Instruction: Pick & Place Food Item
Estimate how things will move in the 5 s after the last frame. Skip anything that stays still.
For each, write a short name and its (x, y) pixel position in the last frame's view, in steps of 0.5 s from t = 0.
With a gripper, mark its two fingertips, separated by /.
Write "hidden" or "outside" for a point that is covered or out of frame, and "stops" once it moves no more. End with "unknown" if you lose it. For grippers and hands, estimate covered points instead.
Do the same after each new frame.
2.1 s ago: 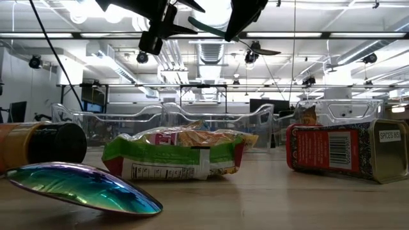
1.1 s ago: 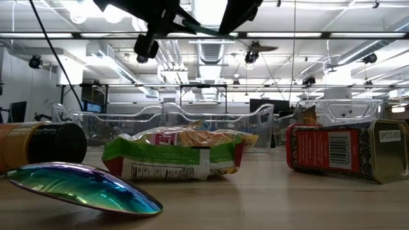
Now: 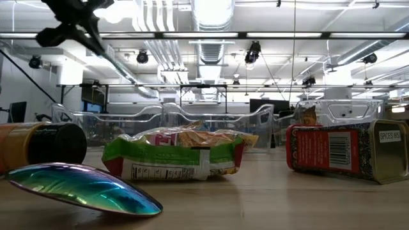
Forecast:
teal-handled spoon: (112, 63) (120, 99) (113, 117) (114, 121) (115, 126) (116, 128) (111, 132) (109, 136) (107, 142) (105, 146) (105, 146)
robot's left gripper: (100, 55)/(103, 53) (103, 88)/(106, 85) (98, 103)/(102, 101) (106, 110)/(110, 108) (99, 117)/(106, 114) (89, 121)/(99, 118) (82, 131)/(92, 128) (82, 133)/(92, 130) (76, 132)/(92, 129) (100, 108)/(115, 102) (142, 57)/(148, 44)
robot's right gripper: outside outside/(262, 5) outside/(265, 6) outside/(267, 7) outside/(267, 7) outside/(267, 7) outside/(267, 7) outside/(267, 7) outside/(266, 7) (269, 0)/(273, 11) (293, 22)/(306, 36)

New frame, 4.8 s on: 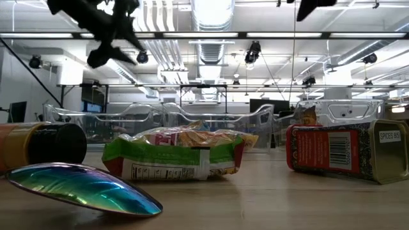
robot's left gripper: (138, 63)/(145, 51) (138, 63)/(144, 50) (138, 59)/(141, 46) (131, 65)/(135, 52) (131, 65)/(135, 52) (131, 65)/(135, 52) (131, 65)/(134, 52) stops
robot's right gripper: (289, 5)/(298, 22) (310, 62)/(328, 70) (290, 81)/(320, 90) (282, 70)/(314, 82) (271, 64)/(317, 83) (273, 70)/(317, 87) (290, 91)/(334, 105) (280, 110)/(325, 116) (287, 126)/(333, 127) (290, 149)/(338, 149) (297, 155)/(342, 153)

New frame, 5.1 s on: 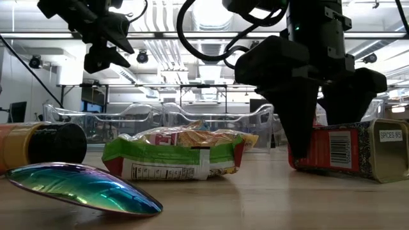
red spice tin: (350, 150) (318, 126) (294, 73) (311, 78) (313, 96) (309, 114) (305, 132) (305, 130) (307, 128) (307, 124) (307, 118)
robot's left gripper: (129, 66)/(132, 54) (129, 66)/(132, 54) (129, 66)/(132, 53) (129, 66)/(132, 53) (130, 68)/(134, 56) (130, 68)/(135, 56) (131, 68)/(136, 56) (131, 70)/(136, 58) (141, 56)/(146, 42) (144, 49)/(148, 34) (144, 50)/(149, 35)
robot's right gripper: (301, 154)/(338, 153) (292, 145)/(324, 145) (256, 52)/(282, 62) (293, 69)/(315, 76) (293, 99)/(314, 101) (290, 118)/(310, 120) (286, 126)/(306, 127) (287, 123)/(306, 123) (286, 123)/(304, 121) (286, 114)/(303, 118) (294, 102)/(302, 112)

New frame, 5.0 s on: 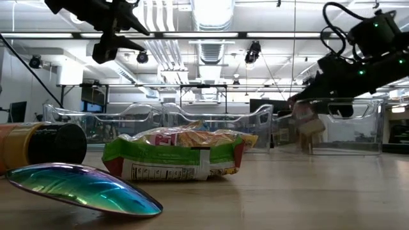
red spice tin: (307, 118) (307, 120) (306, 126) (305, 127) (305, 129) stops
robot's left gripper: (144, 50)/(149, 35) (144, 51)/(150, 37) (145, 51)/(150, 37) (145, 51)/(150, 38) (145, 51)/(150, 38) (144, 51)/(150, 37) (145, 50)/(150, 37) (145, 50)/(150, 36) (147, 40)/(149, 25) (144, 51)/(146, 42) (145, 59)/(145, 47)
robot's right gripper: (294, 102)/(302, 112) (296, 107)/(300, 115) (295, 114)/(299, 121) (293, 116)/(297, 122) (293, 117)/(298, 123) (285, 109)/(292, 116) (289, 94)/(294, 100) (308, 55)/(308, 59) (333, 31)/(328, 42) (304, 18)/(299, 35) outside/(302, 17)

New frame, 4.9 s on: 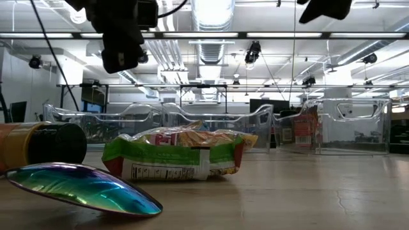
green ramen packet: (174, 154) (174, 154) (174, 154) (170, 155) (175, 144) (182, 130) (191, 141) (206, 90) (223, 58) (215, 72) (219, 92)
robot's left gripper: (141, 56)/(140, 44) (158, 101)/(157, 82) (158, 120)/(156, 98) (162, 150)/(162, 137) (170, 152)/(170, 138) (168, 156)/(166, 146) (170, 140)/(170, 140) (192, 52)/(192, 52) (211, 33)/(212, 33) (204, 52)/(205, 52) (212, 76)/(212, 76)
robot's right gripper: (300, 6)/(301, 24) outside/(309, 7) outside outside outside outside outside outside/(327, 2) outside/(326, 2) outside/(324, 2) outside/(320, 1)

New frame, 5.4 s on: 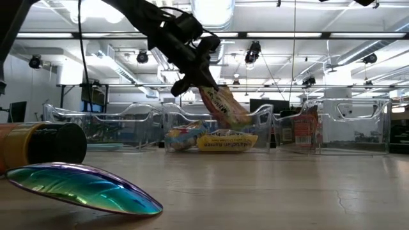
green ramen packet: (224, 108) (223, 117) (220, 121) (219, 122) (218, 123) stops
robot's left gripper: (217, 89)/(217, 89) (216, 99)/(216, 99) (207, 106)/(207, 106) (203, 110)/(203, 110) (200, 111)/(200, 111) (197, 113)/(203, 109) (197, 84)/(206, 74) (154, 52)/(145, 36) (111, 52)/(85, 27) (99, 76)/(66, 53) (88, 86)/(51, 60)

